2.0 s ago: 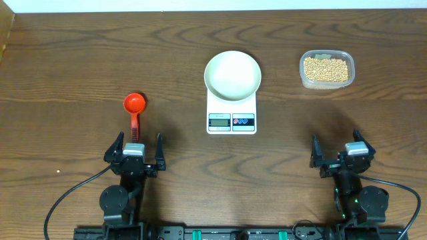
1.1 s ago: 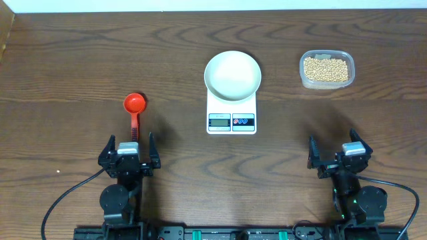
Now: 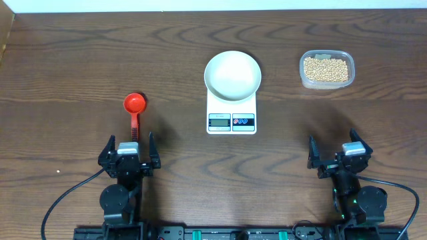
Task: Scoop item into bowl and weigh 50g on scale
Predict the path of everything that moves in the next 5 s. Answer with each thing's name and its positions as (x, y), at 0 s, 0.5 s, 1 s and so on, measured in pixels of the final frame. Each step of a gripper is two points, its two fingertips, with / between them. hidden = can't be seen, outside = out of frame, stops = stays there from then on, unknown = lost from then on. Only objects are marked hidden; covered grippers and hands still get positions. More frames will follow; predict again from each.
red measuring scoop: (135, 113) (135, 113) (135, 113) (135, 113) (135, 113) (135, 113) (135, 113) (133, 113) (130, 102) (137, 78) (182, 71)
robot's left gripper: (115, 136)/(150, 135) (114, 136)/(150, 135) (116, 135)/(151, 135) (124, 124)/(161, 130) (130, 101)/(164, 108) (111, 86)/(140, 83) (111, 97)/(134, 94) (122, 109)/(129, 108) (126, 105)/(127, 105) (116, 69)/(117, 68) (172, 68)/(173, 67)

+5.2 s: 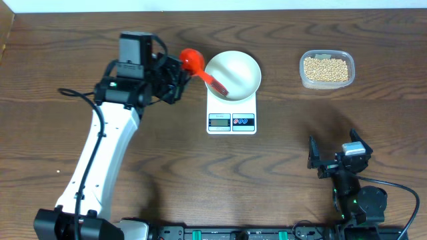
red measuring scoop: (199, 68) (211, 69) (223, 69) (223, 68) (223, 68) (223, 69) stops
robot's left gripper: (192, 72)/(192, 71) (215, 78)/(215, 77) (214, 73)/(214, 72) (214, 73)/(214, 72) (214, 73)/(214, 72) (214, 74)/(214, 73) (214, 74)/(214, 73) (213, 74)/(214, 73) stops
robot's right gripper: (311, 137)/(348, 131) (305, 137)/(342, 127) (294, 141)/(326, 122) (284, 122)/(301, 95) (280, 117)/(287, 94) (280, 114)/(288, 93) (269, 104)/(284, 93) (267, 103)/(283, 95) (265, 103)/(280, 97) (262, 104)/(277, 99) (262, 104)/(277, 100)

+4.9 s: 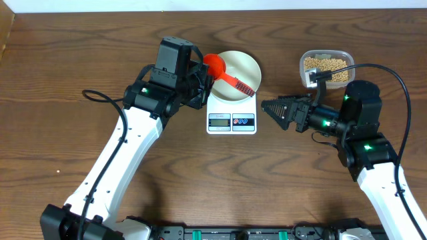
red measuring scoop: (223, 71) (227, 73) (229, 74) (229, 74) (229, 73) (228, 75) (228, 77) (228, 77) (227, 77) (229, 77) (242, 73)
robot's left gripper: (213, 78)/(213, 76) (217, 79)/(217, 78) (218, 80)/(219, 79) (219, 81)/(219, 80) (219, 81)/(219, 80) (218, 83)/(218, 82) (218, 86)/(218, 84) (218, 86)/(218, 85) (218, 86)/(218, 85) (215, 99)/(219, 75) (207, 98)/(220, 72)
robot's right gripper: (262, 104)/(277, 100) (263, 103)/(277, 100) (260, 103)/(274, 100) (254, 99)/(266, 95) (250, 86)/(257, 83) (244, 85)/(247, 82) (240, 87)/(242, 85) (240, 86)/(241, 85) (239, 87)/(240, 86) (240, 86)/(240, 86) (258, 80)/(258, 80)

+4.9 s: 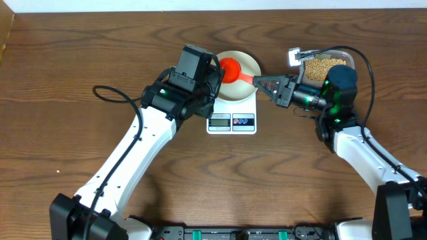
red measuring scoop: (239, 74) (253, 71) (264, 57) (307, 43) (322, 49) (325, 56) (324, 61) (322, 65) (321, 67) (321, 68) (328, 63)
robot's left gripper: (211, 99)/(220, 73) (183, 84)/(209, 70) (183, 67)/(212, 63) (178, 52)/(207, 53) (186, 55)/(213, 57) (191, 64)/(214, 65) (192, 66)/(214, 67) (193, 67)/(214, 67) (207, 85)/(221, 86) (234, 114)/(235, 114) (234, 124)/(235, 125)
robot's right gripper: (254, 80)/(254, 80) (266, 78)/(266, 78) (276, 60)/(276, 60) (311, 48)/(311, 48) (324, 53)/(324, 53) (325, 60)/(325, 60) (323, 65)/(323, 65) (322, 68)/(322, 68) (322, 68)/(322, 68) (321, 70)/(321, 70) (323, 65)/(323, 65)

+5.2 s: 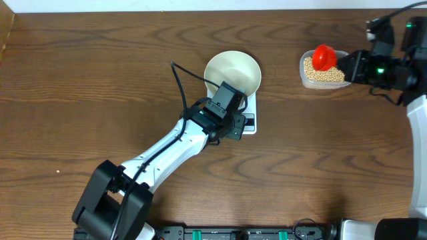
red measuring scoop: (332, 61) (335, 62) (334, 64) (333, 65) (333, 67) (333, 67) (333, 67) (333, 67) (333, 67) (333, 67) (341, 58)
robot's left gripper: (235, 123)/(236, 124) (238, 121)/(239, 121) (238, 123)/(239, 123) (238, 118)/(239, 119) (238, 119)/(238, 120) (237, 119)/(237, 119) (238, 115)/(239, 115) (237, 117)/(238, 117) (237, 117)/(238, 118) (239, 106)/(240, 106) (238, 108)/(239, 108)

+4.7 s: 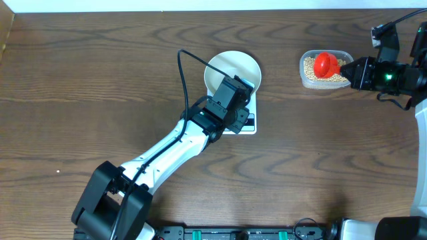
red measuring scoop: (333, 67) (347, 52) (360, 37) (363, 40) (357, 52) (355, 56) (354, 58) stops
robot's left gripper: (238, 108)/(239, 108) (235, 90)/(236, 91) (147, 18)/(149, 18) (184, 57)/(185, 57) (238, 116)/(239, 116) (239, 118)/(240, 119) (237, 121)/(238, 121) (239, 116)/(240, 117) (237, 119)/(238, 120) (238, 112)/(239, 112) (216, 107)/(217, 108)
robot's right gripper: (342, 69)/(342, 69) (346, 64)/(346, 64) (365, 42)/(365, 42) (368, 43)/(368, 43) (360, 58)/(360, 58) (359, 59)/(359, 59) stops

